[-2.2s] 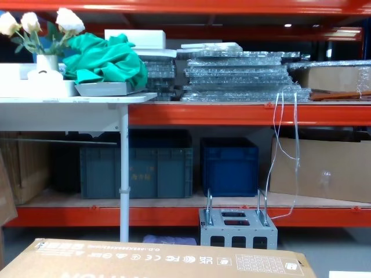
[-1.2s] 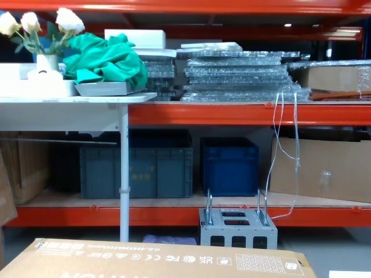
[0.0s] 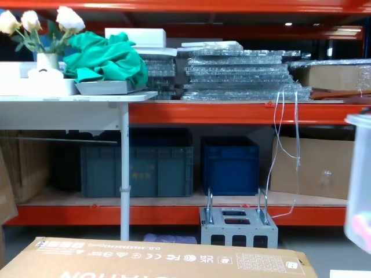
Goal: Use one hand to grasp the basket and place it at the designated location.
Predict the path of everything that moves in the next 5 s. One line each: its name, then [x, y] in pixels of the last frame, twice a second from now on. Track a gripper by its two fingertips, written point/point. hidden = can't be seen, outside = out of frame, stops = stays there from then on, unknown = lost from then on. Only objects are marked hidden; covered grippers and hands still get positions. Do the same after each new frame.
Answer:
clear plastic basket with brown handle: [361, 184] [320, 193] [288, 202] [268, 208] [257, 211] [244, 218] [227, 229] [236, 237] [237, 245] [231, 256] [231, 265]
black robot gripper: outside outside [318, 153]/[322, 152] [283, 165]/[287, 163] [265, 171]/[269, 169] [246, 185]/[249, 182] [225, 210]/[228, 207] [242, 227]/[244, 223] [250, 244]/[252, 241] [251, 268]/[253, 267] [255, 277]/[256, 277]

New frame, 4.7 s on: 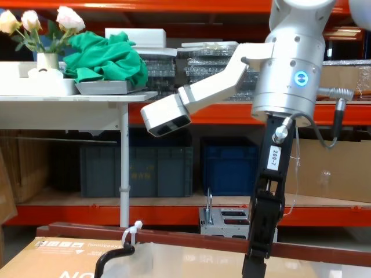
clear plastic basket with brown handle: [229, 261] [233, 268] [233, 262] [231, 262] [231, 265] [232, 267] [232, 268] stops
black robot gripper: [252, 277]/[253, 277] [258, 277]/[258, 277] [252, 277]/[249, 277] [250, 277]/[245, 277] [256, 277]/[249, 277] [260, 277]/[252, 277] [260, 277]/[250, 277] [261, 277]/[246, 277] [267, 277]/[249, 277] [281, 265]/[267, 256] [290, 194]/[282, 183]

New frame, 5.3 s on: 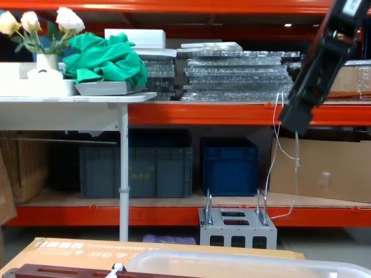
black robot gripper: [293, 131]/[288, 125] [294, 118]/[288, 112] [293, 122]/[287, 115] [272, 181]/[267, 169] [259, 232]/[254, 213] [265, 265]/[257, 244] [275, 277]/[265, 257] [276, 277]/[265, 270] [277, 277]/[262, 277] [280, 277]/[264, 277] [280, 277]/[263, 277]

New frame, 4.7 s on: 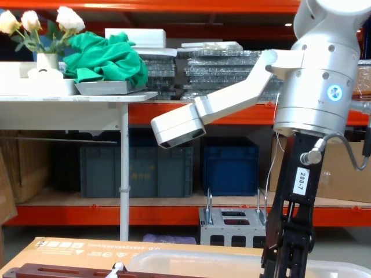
clear plastic basket with brown handle: [235, 269] [235, 269] [235, 269] [235, 269] [235, 269] [234, 269] [229, 261] [241, 240] [258, 221] [275, 208] [293, 200]
black robot gripper: [282, 277]/[265, 277] [280, 277]/[262, 277] [274, 277]/[257, 277] [262, 277]/[246, 277] [259, 277]/[244, 277] [258, 277]/[248, 277] [264, 277]/[256, 277] [277, 252]/[270, 245] [290, 211]/[284, 204] [314, 180]/[311, 176] [344, 158]/[346, 155]

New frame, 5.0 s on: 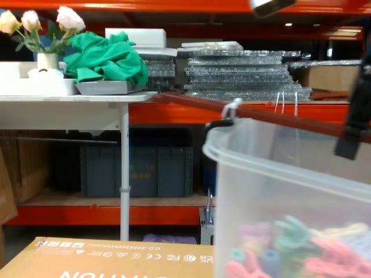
clear plastic basket with brown handle: [293, 200] [316, 194] [334, 184] [347, 181] [363, 183] hidden hidden hidden hidden hidden hidden

